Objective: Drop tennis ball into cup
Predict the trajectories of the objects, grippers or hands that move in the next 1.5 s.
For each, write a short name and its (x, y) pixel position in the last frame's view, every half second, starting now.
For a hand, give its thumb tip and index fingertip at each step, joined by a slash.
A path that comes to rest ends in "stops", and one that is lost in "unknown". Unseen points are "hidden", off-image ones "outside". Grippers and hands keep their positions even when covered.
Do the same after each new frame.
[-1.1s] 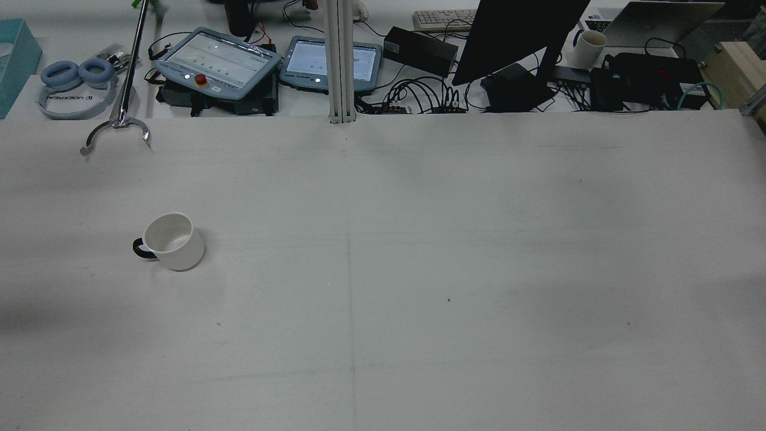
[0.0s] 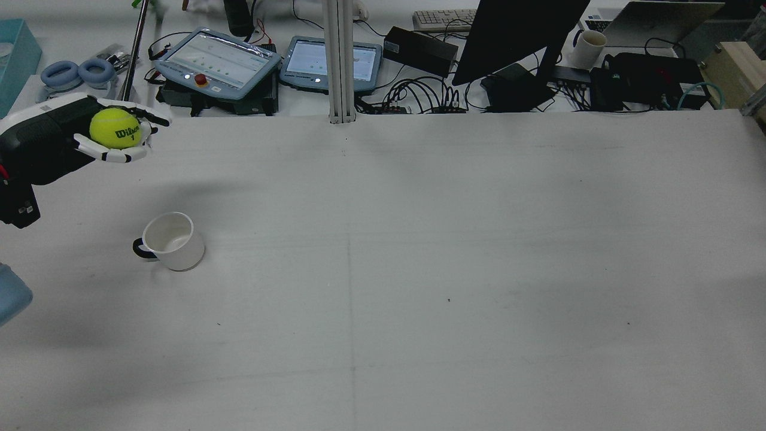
yellow tennis ball: (116, 129) (146, 157) (149, 162) (165, 194)
five-fingered robot hand: (147, 151)/(171, 119) (176, 182)/(199, 143) (170, 199)/(193, 123) (166, 198)/(189, 123)

